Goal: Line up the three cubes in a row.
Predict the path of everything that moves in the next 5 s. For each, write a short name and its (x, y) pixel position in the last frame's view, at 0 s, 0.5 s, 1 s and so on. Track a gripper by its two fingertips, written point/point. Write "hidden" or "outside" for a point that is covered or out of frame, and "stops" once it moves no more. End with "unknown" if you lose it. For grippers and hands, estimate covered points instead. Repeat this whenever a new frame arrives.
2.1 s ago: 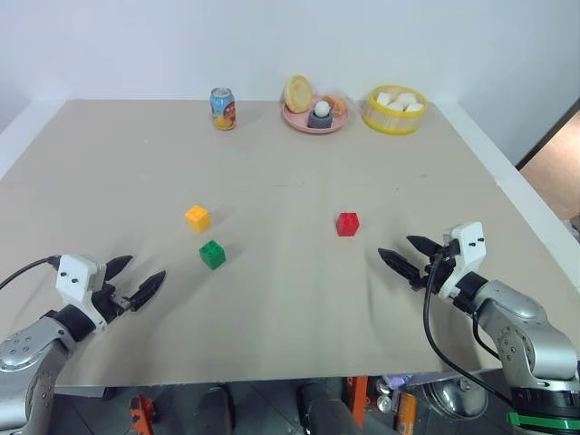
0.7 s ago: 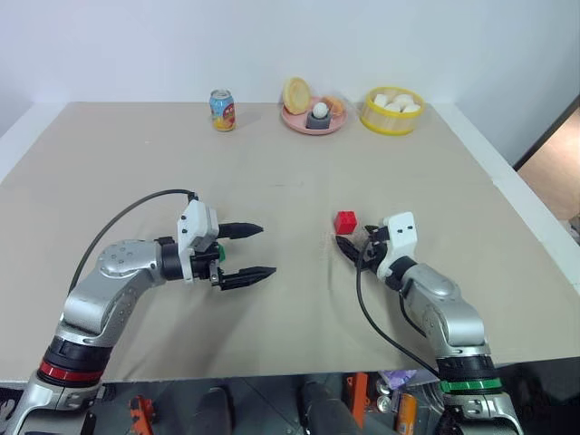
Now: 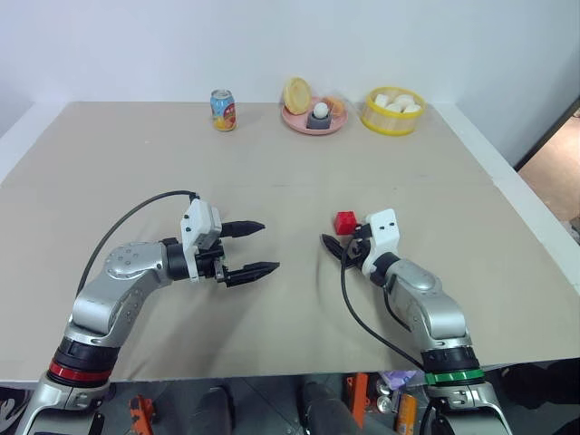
red cube: (346, 223) (344, 222) (349, 223) (344, 243) (331, 272) (337, 285) (334, 283) (338, 283) (341, 283) stops
left gripper: (266, 227)/(280, 264) (266, 226)/(284, 263) (261, 238)/(273, 279) (252, 248)/(258, 292) (243, 251)/(246, 295) (240, 250)/(245, 295) (242, 252)/(246, 296) (239, 252)/(244, 296) (236, 252)/(242, 296) (222, 244)/(234, 283) (198, 241)/(220, 270)
right gripper: (353, 225)/(322, 234) (351, 225)/(327, 230) (356, 224)/(340, 232) (352, 241)/(337, 255) (340, 266)/(327, 286) (345, 276)/(335, 299) (342, 273)/(333, 296) (348, 271)/(345, 300) (355, 269)/(357, 304) (369, 238)/(368, 274) (354, 171)/(341, 206)

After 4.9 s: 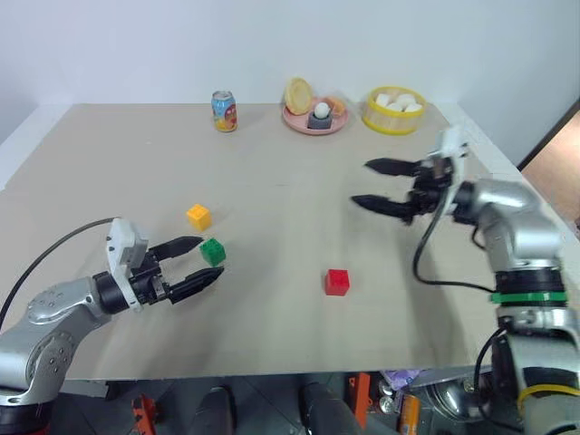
green cube: (214, 252) (214, 252) (214, 252) (214, 252) (217, 248) (220, 247) (258, 272) (278, 281) (288, 275) (288, 279) (288, 280)
left gripper: (203, 238)/(224, 268) (179, 253)/(206, 277) (191, 247)/(216, 268) (204, 247)/(227, 269) (208, 243)/(227, 260) (213, 246)/(227, 256) (252, 266)/(260, 284) (273, 273)/(278, 293) (282, 267)/(288, 285) (282, 269)/(288, 291) (284, 267)/(288, 296)
right gripper: (364, 164)/(351, 198) (312, 200)/(304, 238) (308, 204)/(299, 242) (314, 208)/(302, 246) (314, 206)/(302, 244) (314, 199)/(302, 238) (353, 235)/(348, 277) (370, 247)/(367, 290) (369, 237)/(364, 282) (368, 231)/(362, 275) (368, 229)/(362, 272)

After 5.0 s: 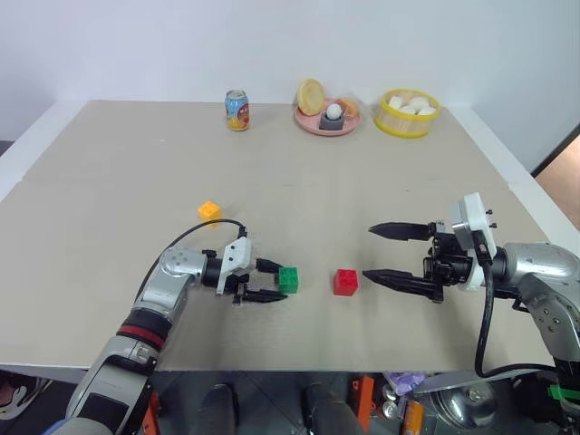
yellow cube: (208, 214) (208, 214) (208, 214) (208, 214) (208, 214) (208, 214) (213, 224) (222, 240) (231, 257) (235, 266) (237, 280)
left gripper: (284, 267)/(288, 296) (253, 250)/(263, 280) (209, 231)/(231, 254) (167, 217)/(199, 232) (171, 217)/(201, 231) (187, 212)/(214, 227) (200, 220)/(222, 236) (211, 236)/(225, 253) (222, 252)/(229, 269) (228, 260)/(232, 278) (229, 272)/(233, 291)
right gripper: (368, 229)/(362, 272) (367, 222)/(360, 264) (364, 215)/(357, 256) (361, 207)/(354, 247) (343, 188)/(330, 228) (341, 186)/(325, 223) (342, 191)/(329, 229) (346, 200)/(335, 240) (350, 208)/(342, 251) (351, 222)/(346, 267) (355, 228)/(351, 273)

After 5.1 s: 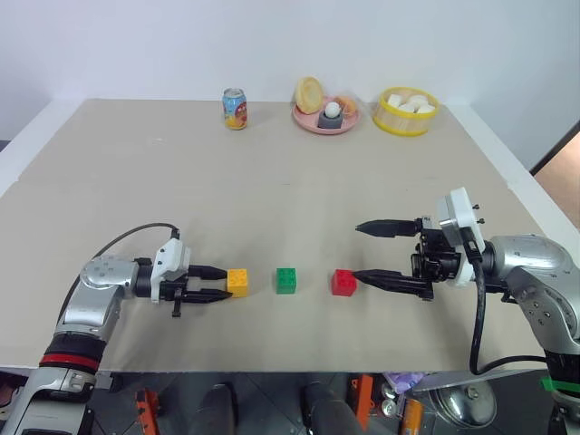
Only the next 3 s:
left gripper: (229, 275)/(233, 294) (229, 269)/(233, 288) (229, 271)/(233, 290) (231, 270)/(234, 293) (231, 266)/(232, 302) (205, 262)/(208, 298) (128, 199)/(157, 211)
right gripper: (355, 228)/(352, 274) (353, 222)/(349, 267) (354, 222)/(349, 267) (357, 220)/(351, 266) (361, 216)/(355, 260) (365, 203)/(358, 246) (410, 169)/(386, 199)

